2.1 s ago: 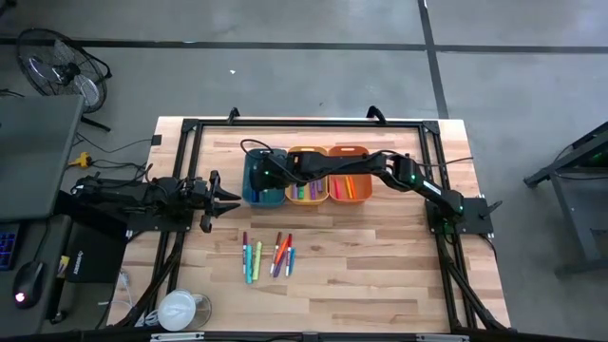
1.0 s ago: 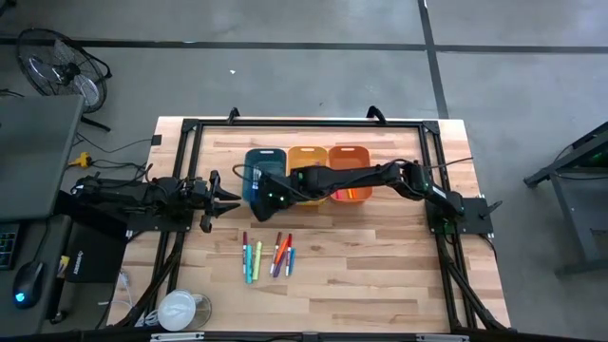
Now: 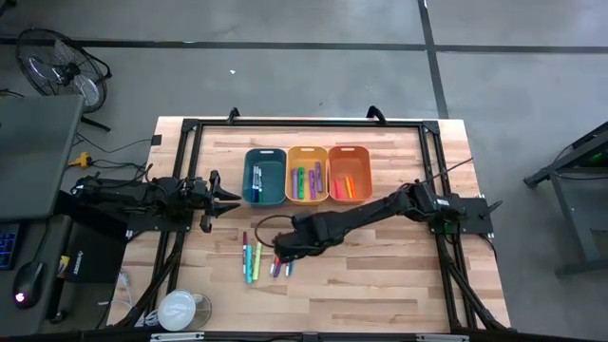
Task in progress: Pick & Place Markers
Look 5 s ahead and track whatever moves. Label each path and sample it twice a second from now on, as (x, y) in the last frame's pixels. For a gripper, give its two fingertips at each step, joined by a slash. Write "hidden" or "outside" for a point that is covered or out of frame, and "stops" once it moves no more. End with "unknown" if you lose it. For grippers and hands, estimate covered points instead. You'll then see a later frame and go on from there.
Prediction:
robot's right gripper: (303, 246)/(308, 245) (304, 258)/(308, 257) (293, 259)/(306, 256) (292, 262)/(305, 260) (294, 264)/(307, 261) (305, 266)/(317, 261) (306, 268)/(315, 264) (309, 264)/(312, 262) (310, 264)/(311, 264) (310, 264)/(311, 263) (314, 257)/(315, 256)

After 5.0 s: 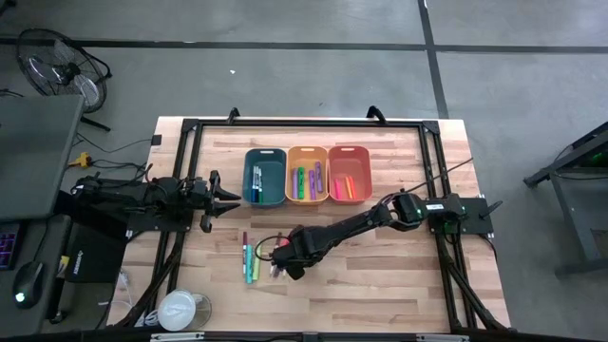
robot's right gripper: (314, 257)/(315, 256) (316, 244)/(317, 244) (337, 214)/(338, 213) (364, 204)/(365, 203) (356, 186)/(357, 186) (344, 187)/(345, 187) (342, 189)/(346, 188) (340, 186)/(345, 184) (332, 192)/(335, 188) (325, 212)/(326, 207) (316, 244)/(319, 240)

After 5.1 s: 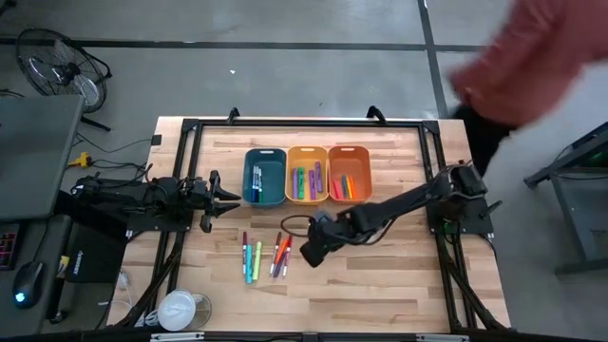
white marker with red cap: (288, 256) (288, 256) (288, 256) (288, 256) (288, 256) (288, 256) (295, 256) (299, 256) (302, 257) stops
robot's right gripper: (313, 249)/(317, 246) (300, 249)/(305, 247) (287, 252)/(292, 250) (286, 250)/(296, 248) (287, 250)/(299, 248) (287, 252)/(299, 251) (292, 253)/(304, 251) (298, 256)/(310, 255) (303, 260)/(312, 260) (307, 265)/(311, 264) (308, 267)/(309, 267)

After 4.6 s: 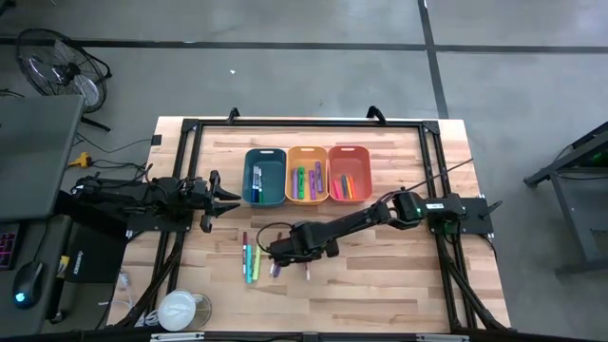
white marker with red cap: (305, 258) (304, 261) (301, 264) (287, 235) (273, 205) (265, 186) (271, 169) (271, 181) (268, 183) (264, 185) (263, 186)
robot's right gripper: (308, 265)/(311, 265) (308, 267)/(309, 267) (302, 264)/(303, 263) (295, 249)/(296, 249) (274, 207)/(274, 207) (263, 186)/(264, 185) (269, 169)/(270, 169) (270, 178)/(271, 178) (267, 182)/(271, 181) (265, 181)/(271, 178) (282, 191)/(286, 184)

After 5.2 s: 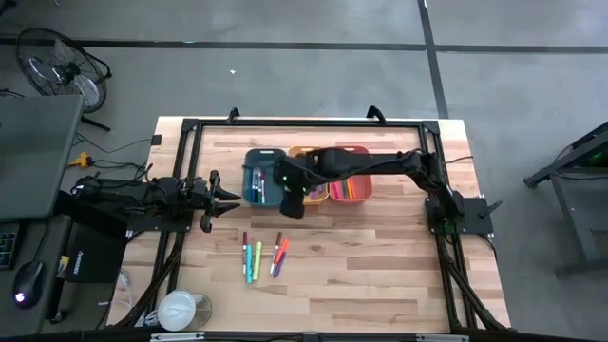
robot's right gripper: (285, 198)/(288, 191) (298, 237)/(294, 230) (287, 251)/(282, 244) (285, 264)/(278, 258) (287, 265)/(280, 260) (288, 265)/(282, 260) (288, 265)/(281, 261) (288, 270)/(283, 264) stops

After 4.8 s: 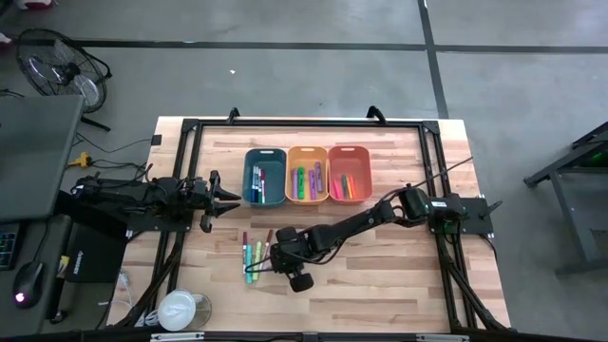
robot's right gripper: (286, 264)/(286, 263) (288, 268)/(288, 266) (288, 266)/(287, 265) (294, 251)/(294, 249) (306, 225)/(306, 224) (335, 197)/(335, 196) (354, 180)/(355, 179) (347, 178)/(349, 178) (346, 181)/(348, 181) (344, 183)/(350, 182) (341, 182)/(350, 179)

